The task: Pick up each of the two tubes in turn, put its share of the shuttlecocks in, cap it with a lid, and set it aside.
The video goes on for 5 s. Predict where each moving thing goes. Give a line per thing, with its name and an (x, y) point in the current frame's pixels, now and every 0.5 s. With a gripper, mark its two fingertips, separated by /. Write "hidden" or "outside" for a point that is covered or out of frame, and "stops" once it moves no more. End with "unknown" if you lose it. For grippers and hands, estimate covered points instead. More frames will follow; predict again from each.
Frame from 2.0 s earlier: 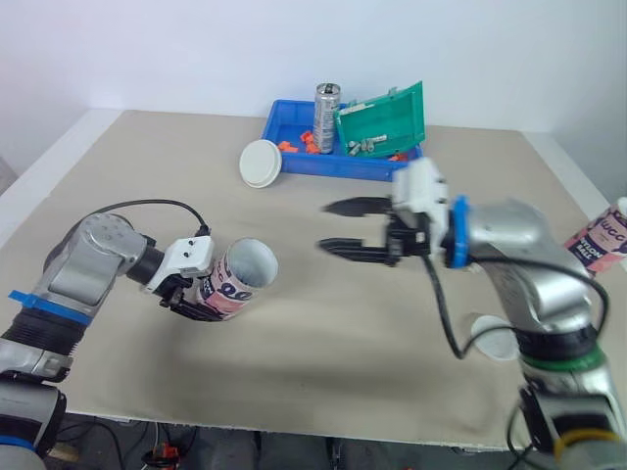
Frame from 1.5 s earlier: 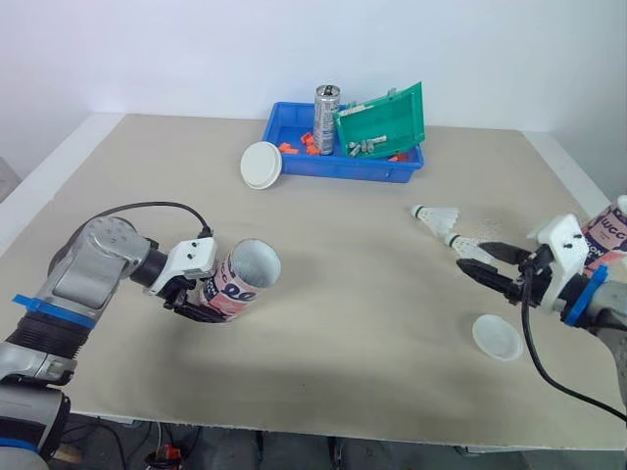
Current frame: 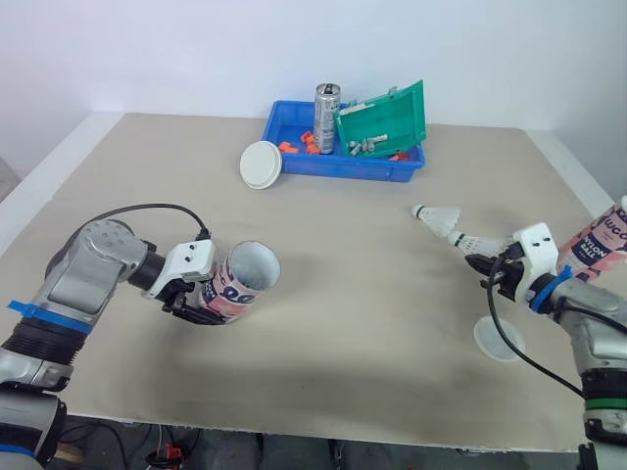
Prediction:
white shuttlecock: (477, 246) (361, 223) (282, 248) (265, 265) (252, 273) (250, 274) (250, 274) (250, 274) hidden hidden hidden
white shuttlecock: (435, 218) hidden hidden hidden (435, 218) (434, 218) (428, 214) (397, 217) (338, 240) (278, 262) (253, 272)
right gripper: (464, 258)/(473, 254) (360, 240)/(365, 236) (294, 268)/(293, 250) (333, 271)/(336, 249) (407, 254)/(420, 239) (422, 239)/(435, 231) (417, 227)/(425, 223) (399, 229)/(403, 221) (357, 252)/(353, 230) (315, 275)/(302, 238) (282, 284)/(270, 255)

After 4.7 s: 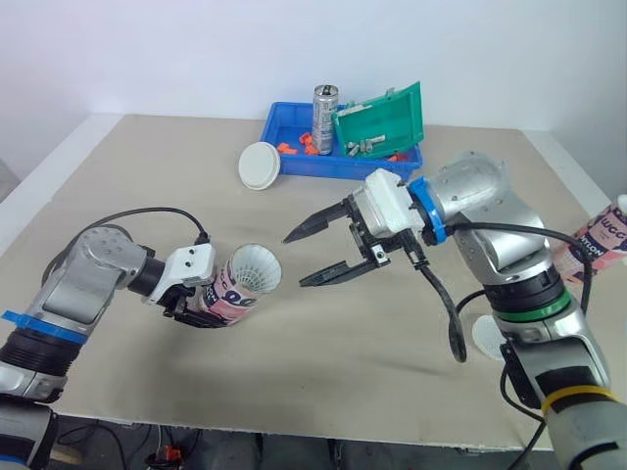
pink shuttlecock tube: (239, 285) (238, 285) (237, 285) (235, 284) (244, 277) (281, 269) (306, 284) stops
white shuttlecock: (254, 271) (253, 272) (252, 272) hidden (254, 262) (284, 251) (307, 268) stops
translucent white lid: (497, 337) hidden hidden hidden (497, 338) (496, 338) (493, 333) (488, 330) (474, 322) (400, 281) (336, 255)
left gripper: (227, 325)/(225, 284) (227, 325)/(225, 284) (226, 325)/(224, 284) (225, 324)/(223, 283) (238, 318)/(234, 278) (288, 312)/(279, 274) (317, 324)/(306, 286) (319, 323)/(307, 286) (317, 321)/(305, 284) (315, 323)/(306, 285) (311, 324)/(305, 286)
right gripper: (299, 284)/(282, 242) (271, 284)/(262, 263) (246, 285)/(243, 281) (240, 280)/(237, 276) (294, 238)/(290, 227) (416, 268)/(409, 237) (488, 311)/(481, 275) (480, 318)/(476, 289) (466, 306)/(466, 294) (390, 261)/(390, 255) (323, 235)/(320, 228)

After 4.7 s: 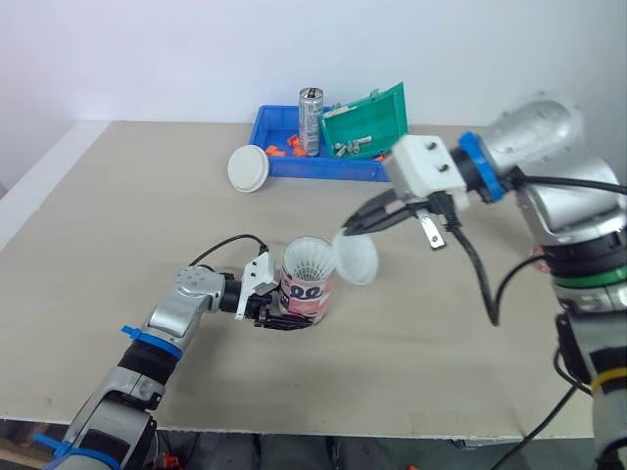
pink shuttlecock tube: (307, 282) (304, 283) (304, 283) (306, 284) (309, 286) (303, 285) (301, 283) (301, 283) (292, 283) stops
translucent white lid: (355, 256) (323, 255) (318, 248) (314, 258) (317, 264) (308, 260) (305, 259) (305, 260) (296, 258) (302, 261) (296, 259)
left gripper: (313, 324)/(307, 286) (310, 323)/(304, 286) (310, 323)/(304, 286) (310, 323)/(304, 286) (311, 324)/(306, 287) (308, 325)/(302, 287) (307, 324)/(301, 286) (307, 324)/(301, 286) (299, 323)/(292, 285) (305, 327)/(298, 288) (294, 326)/(293, 285)
right gripper: (344, 234)/(342, 227) (309, 235)/(305, 228) (302, 229)/(298, 222) (297, 240)/(293, 234) (303, 252)/(295, 242) (304, 252)/(282, 229) (311, 217)/(307, 211) (288, 272)/(284, 266) (280, 266)/(276, 261) (338, 264)/(320, 217) (358, 305)/(350, 256)

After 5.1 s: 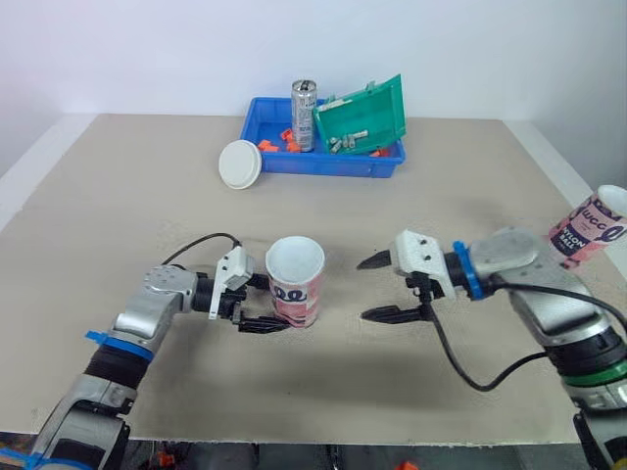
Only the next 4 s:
pink shuttlecock tube: (295, 283) (297, 282) (284, 286) (283, 285) (326, 244) (499, 212) (506, 224) stops
translucent white lid: (295, 258) (298, 258) (283, 262) (283, 262) (332, 214) (523, 181) (530, 195) stops
left gripper: (291, 325)/(291, 284) (243, 338)/(238, 294) (230, 322)/(216, 276) (226, 318)/(211, 271) (263, 302)/(247, 256) (341, 253)/(319, 217) (362, 245)/(341, 208) (314, 262)/(293, 228) (285, 272)/(265, 241)
right gripper: (361, 315)/(356, 268) (327, 313)/(321, 264) (295, 321)/(294, 268) (282, 319)/(290, 275) (312, 274)/(323, 247) (465, 236)/(500, 217) (463, 253)/(501, 235) (452, 278)/(481, 256) (446, 294)/(469, 269)

